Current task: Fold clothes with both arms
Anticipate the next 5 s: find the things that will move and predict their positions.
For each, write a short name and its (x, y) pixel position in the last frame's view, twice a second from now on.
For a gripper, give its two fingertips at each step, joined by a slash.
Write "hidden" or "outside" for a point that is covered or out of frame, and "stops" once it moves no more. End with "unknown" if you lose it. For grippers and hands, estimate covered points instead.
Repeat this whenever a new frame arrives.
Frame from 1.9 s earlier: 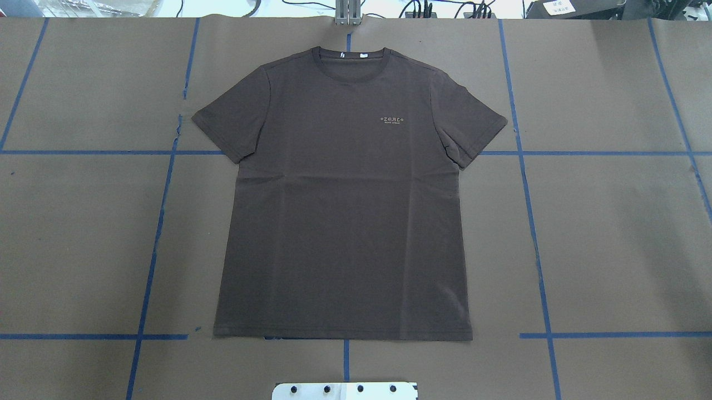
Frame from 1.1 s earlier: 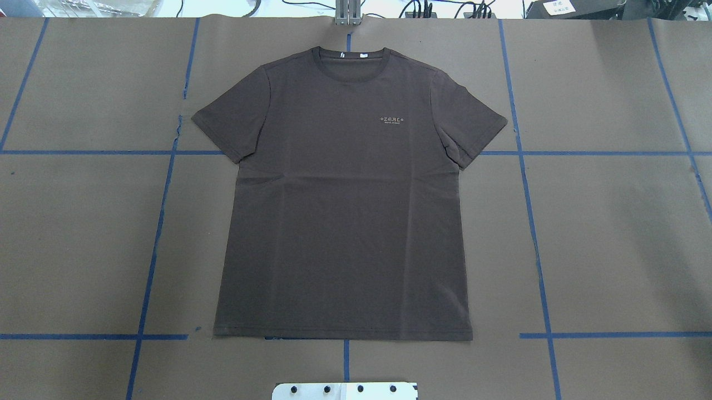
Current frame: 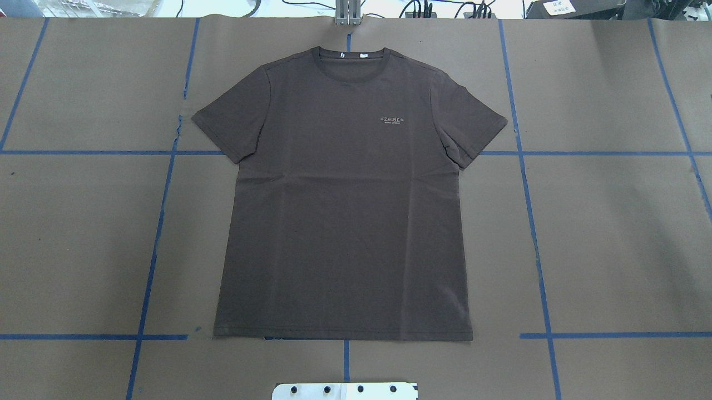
robot's right gripper: outside (569, 59)/(606, 65) (507, 90)/(537, 93) (491, 120)/(517, 120) (487, 123)/(509, 123) (489, 122)/(510, 121) (491, 123)/(511, 123) (498, 121)/(501, 121) (503, 115)/(503, 115) (501, 110)/(512, 110) (498, 114)/(510, 115)

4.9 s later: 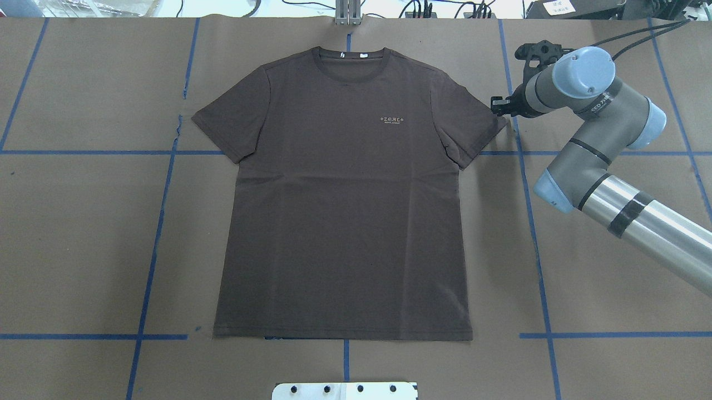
robot's left gripper: outside outside outside outside outside outside outside outside (31, 63)/(65, 76) (136, 84)/(161, 87) (173, 100)/(196, 99)
robot's right gripper: (499, 113)/(511, 113) (496, 118)/(508, 118) (497, 120)/(505, 120) (486, 111)/(487, 111) (433, 102)/(434, 102) (407, 109)/(409, 110) (398, 90)/(425, 94) (462, 43)/(503, 46) (607, 36)/(648, 32) (671, 55)/(711, 49) (675, 59)/outside

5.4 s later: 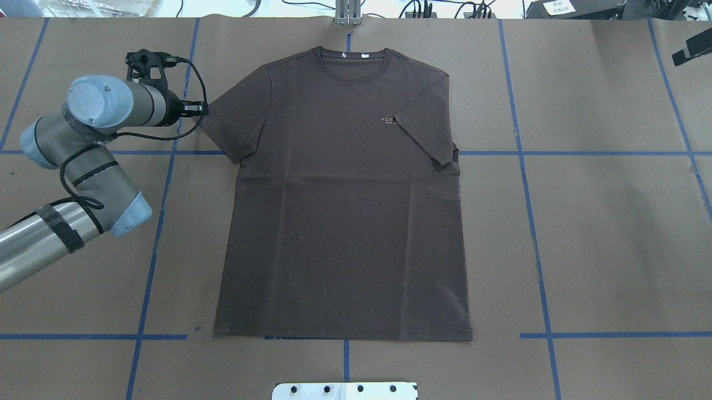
robot's left gripper: (182, 110)/(205, 111) (188, 114)/(208, 114) (189, 113)/(210, 114) (191, 114)/(209, 115) (196, 116)/(208, 117) (214, 109)/(215, 109) (250, 96)/(250, 96) (274, 102)/(274, 102) (271, 103)/(285, 104) (257, 118)/(296, 122) (238, 154)/(277, 158)
robot's right gripper: (676, 60)/outside (677, 61)/outside (676, 61)/outside (676, 60)/outside (676, 60)/outside (676, 60)/outside (676, 60)/outside (674, 59)/outside (672, 61)/outside (631, 94)/(673, 92) (540, 179)/(586, 185)

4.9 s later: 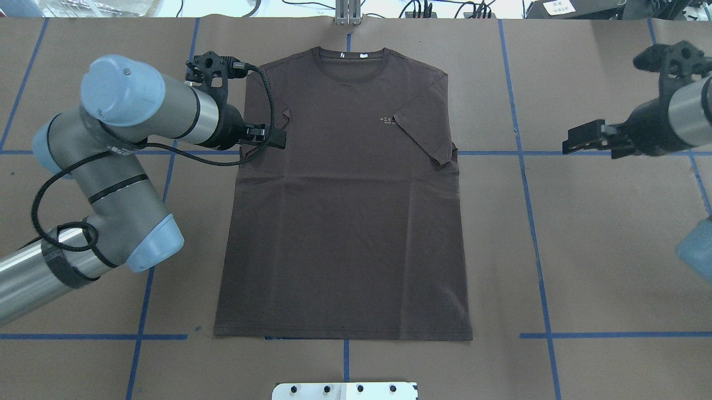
robot's left gripper: (244, 140)/(283, 145) (231, 214)/(271, 215) (207, 287)/(240, 284) (207, 326)/(225, 323) (208, 331)/(226, 328) (217, 331)/(229, 329) (220, 331)/(226, 330) (222, 329)/(223, 329) (236, 326)/(236, 326) (244, 325)/(244, 325) (246, 325)/(247, 325)
robot's right gripper: (564, 151)/(609, 155) (493, 254)/(537, 262) (478, 296)/(522, 306) (477, 298)/(521, 308) (476, 298)/(521, 308) (476, 297)/(520, 307) (475, 296)/(520, 306) (473, 296)/(517, 306) (457, 300)/(492, 313) (442, 319)/(473, 332) (447, 324)/(476, 335)

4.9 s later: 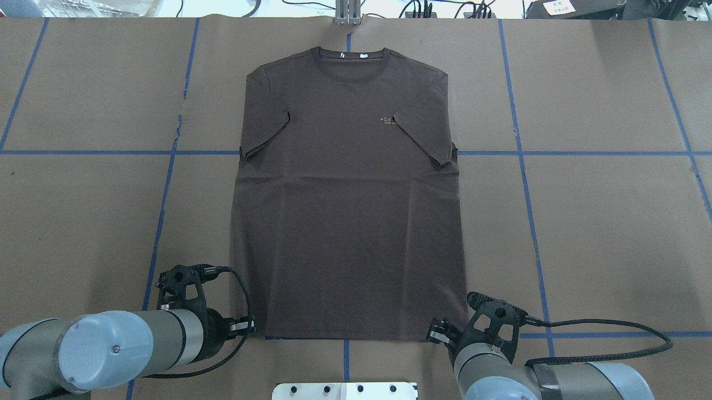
dark brown t-shirt: (347, 200) (347, 200) (347, 200) (347, 200) (347, 200) (349, 205) (352, 245) (350, 231) (346, 200) (344, 190) (344, 187)
robot's left gripper: (246, 325)/(247, 325) (246, 325)/(247, 325) (247, 325)/(247, 325) (246, 325)/(247, 325) (246, 325)/(246, 325) (244, 329)/(245, 329) (225, 352)/(226, 352) (212, 291)/(212, 291) (203, 204)/(204, 204) (224, 154)/(225, 154) (236, 128)/(237, 128)
robot's right gripper: (445, 323)/(475, 334) (449, 324)/(478, 335) (450, 326)/(477, 337) (453, 327)/(476, 336) (462, 328)/(467, 331) (464, 322)/(465, 322) (498, 341)/(499, 341) (496, 297)/(498, 298) (483, 207)/(485, 208) (461, 146)/(463, 147) (445, 127)/(446, 128)

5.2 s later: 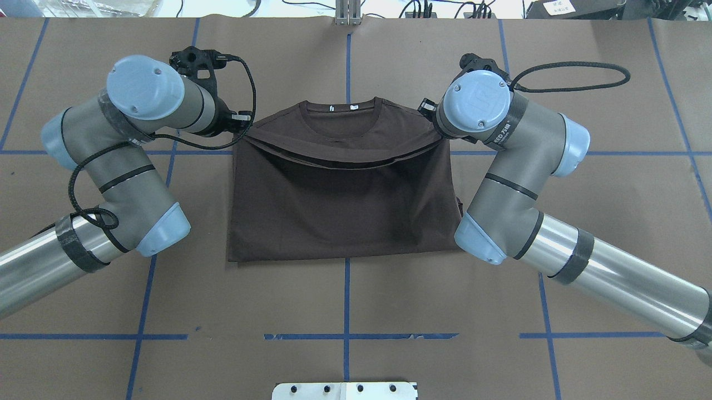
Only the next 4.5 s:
robot's left gripper: (236, 128)/(237, 128) (235, 132)/(236, 132) (234, 133)/(235, 133) (230, 133)/(237, 133) (203, 136)/(235, 140) (201, 195)/(239, 193) (222, 239)/(240, 236) (225, 250)/(242, 246) (234, 252)/(236, 252) (229, 245)/(230, 245)
robot's right gripper: (443, 126)/(444, 127) (445, 127)/(446, 128) (448, 128)/(450, 129) (449, 126)/(455, 128) (441, 111)/(474, 119) (440, 108)/(480, 118) stops

